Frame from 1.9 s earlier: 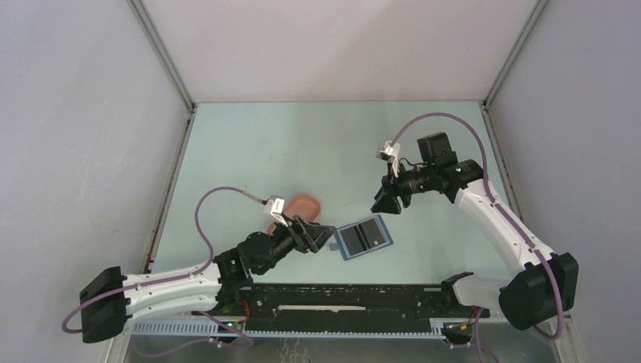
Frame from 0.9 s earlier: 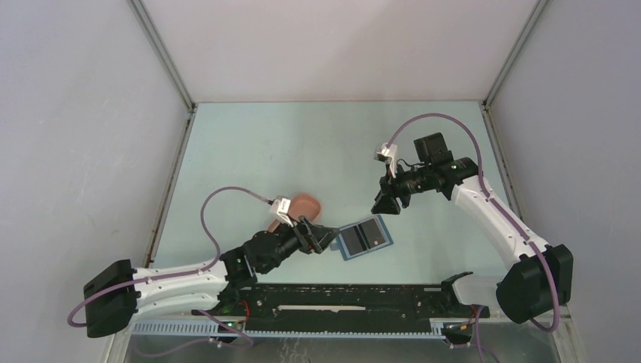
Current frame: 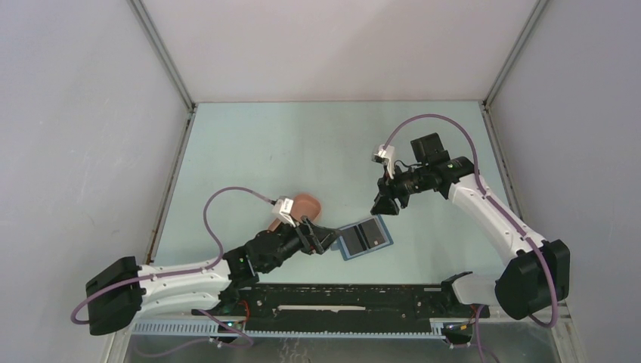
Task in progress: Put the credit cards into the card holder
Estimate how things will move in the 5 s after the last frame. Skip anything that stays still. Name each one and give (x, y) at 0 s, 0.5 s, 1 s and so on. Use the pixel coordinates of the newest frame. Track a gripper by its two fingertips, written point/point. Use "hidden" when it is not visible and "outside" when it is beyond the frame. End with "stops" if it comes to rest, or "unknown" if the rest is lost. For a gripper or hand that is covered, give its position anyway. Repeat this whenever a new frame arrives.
robot's left gripper: (326, 228)/(340, 230) (328, 229)/(342, 231) (330, 231)/(344, 233) (333, 235)/(346, 237) (334, 242)/(346, 242) (340, 242)/(351, 241) (342, 243)/(353, 242) (341, 244)/(352, 243) (342, 244)/(352, 243) (343, 244)/(353, 242) (348, 243)/(357, 240)
robot's right gripper: (371, 212)/(375, 202) (371, 212)/(375, 202) (369, 215)/(373, 205) (367, 222)/(370, 213) (363, 225)/(364, 225) (362, 235)/(362, 235) stops

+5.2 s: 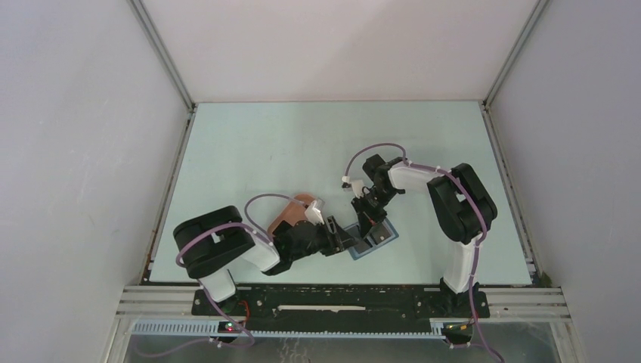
robot's right gripper: (362, 237)/(362, 237) (359, 235)/(361, 234) (358, 235)/(363, 233) (358, 238)/(363, 236) (359, 237)/(363, 236) (359, 237)/(363, 236) (359, 237)/(363, 236) (358, 238)/(363, 236) (360, 233)/(365, 231) (363, 222)/(367, 219) (373, 209)/(376, 204)

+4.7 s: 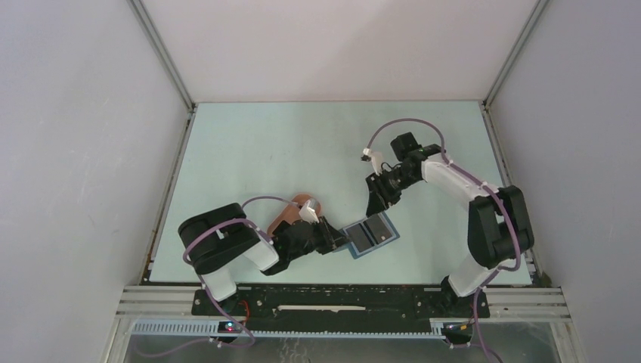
black credit card: (359, 239) (360, 238) (362, 235) (364, 235) (364, 234) (364, 233) (366, 231) (369, 230) (371, 229) (375, 228) (379, 228)
robot's left gripper: (350, 238)/(351, 238) (352, 239)/(352, 239) (357, 235)/(357, 235) (357, 235)/(357, 235) (357, 235)/(357, 235) (357, 236)/(357, 236) (356, 235)/(357, 235) (354, 232)/(354, 232) (363, 228)/(363, 228) stops
robot's right gripper: (368, 214)/(372, 211) (374, 221)/(376, 213) (373, 245)/(370, 223) (372, 249)/(366, 222) (369, 252)/(363, 224) (368, 247)/(364, 222) (370, 244)/(367, 220) (373, 242)/(371, 219) (375, 242)/(373, 219) (376, 230)/(377, 209) (368, 220)/(368, 220)

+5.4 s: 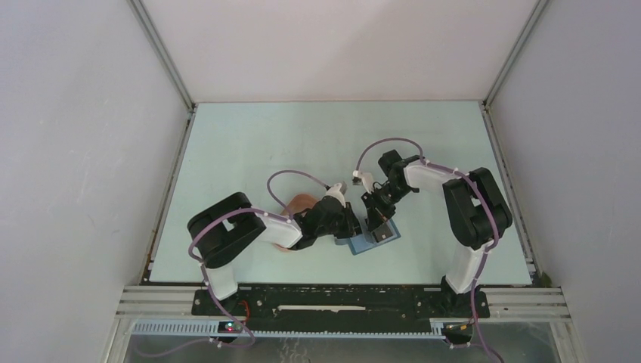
pink oval tray: (293, 222) (293, 222) (293, 223) (294, 222) (296, 220) (297, 219) (299, 217) (301, 216) (303, 214) stops
black credit card: hidden hidden (286, 237) (288, 236) (290, 234) (292, 233) (294, 232) (296, 230) (299, 229) stops
robot's left gripper: (364, 229)/(365, 229) (370, 224)/(371, 224) (376, 221)/(379, 221) (357, 200)/(366, 202) (302, 179)/(329, 188) (266, 185)/(295, 190) (277, 192)/(299, 193) (280, 193)/(297, 190) (273, 207)/(289, 205) (262, 211)/(278, 209) (275, 217)/(284, 217)
robot's right gripper: (368, 231)/(369, 231) (391, 197)/(392, 196) (395, 207)/(407, 180) (392, 213)/(401, 187) (390, 214)/(400, 188) (390, 215)/(399, 189) (388, 217)/(396, 191) (386, 219)/(394, 193) (380, 223)/(387, 198) (372, 232)/(374, 207) (369, 236)/(371, 212)

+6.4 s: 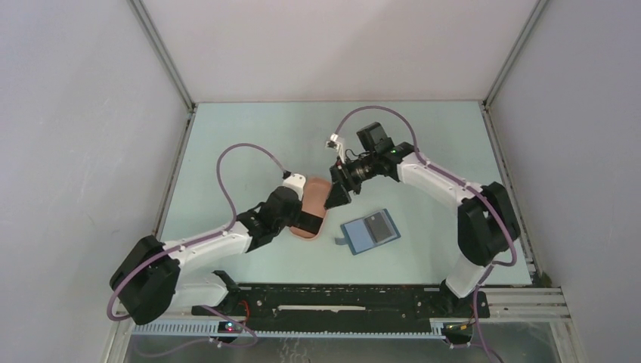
pink oval tray: (311, 208) (312, 211) (312, 214) (313, 215) (316, 218) (319, 222) (319, 221) (316, 216) (313, 214) stops
black credit card: (309, 223) (309, 225) (309, 228) (309, 229) (309, 230) (309, 231) (307, 228) (304, 221) (301, 218) stops
robot's left gripper: (295, 208)/(295, 208) (295, 208)/(303, 211) (284, 218)/(296, 217) (291, 237)/(301, 231) (295, 235)/(299, 233) (291, 232)/(293, 230) (286, 226)/(287, 225) (283, 218)/(284, 218) (276, 216)/(276, 216) stops
robot's right gripper: (325, 207)/(330, 197) (318, 208)/(325, 202) (315, 215)/(321, 208) (309, 227)/(316, 219) (305, 226)/(312, 219) (303, 231)/(310, 226) (303, 220)/(309, 212) (309, 220)/(315, 210) (310, 214)/(317, 203) (301, 211)/(312, 200) (298, 214)/(309, 205)

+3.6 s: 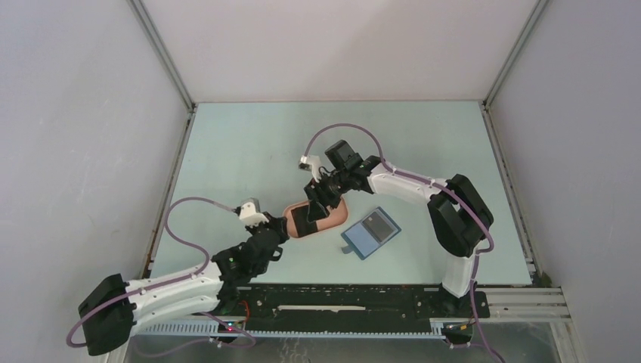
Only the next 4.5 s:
robot's right gripper: (309, 219)/(315, 209) (309, 213)/(316, 201) (301, 212)/(312, 201) (297, 215)/(308, 206) (297, 214)/(305, 208) (306, 218)/(312, 207) (310, 218)/(316, 207) (308, 210)/(317, 200) (305, 211)/(314, 204) (301, 214)/(309, 208)

